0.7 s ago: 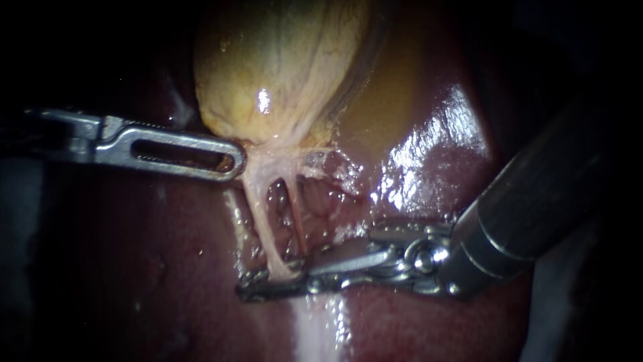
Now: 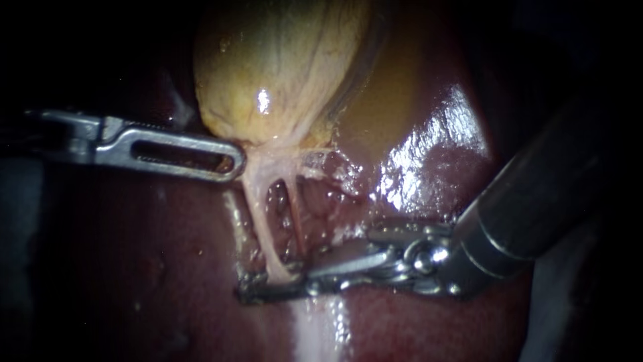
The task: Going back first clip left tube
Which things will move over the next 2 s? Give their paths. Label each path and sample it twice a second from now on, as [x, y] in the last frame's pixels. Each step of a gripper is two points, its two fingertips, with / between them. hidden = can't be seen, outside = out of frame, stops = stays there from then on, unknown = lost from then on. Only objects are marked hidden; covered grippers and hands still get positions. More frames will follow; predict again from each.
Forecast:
white surgical clip: [273, 286] [283, 274] [288, 268] stops
right gripper: [242, 281]/[238, 297] [255, 264]/[254, 297] [285, 240]/[286, 288] [342, 205]/[341, 264] [377, 184]/[375, 249]

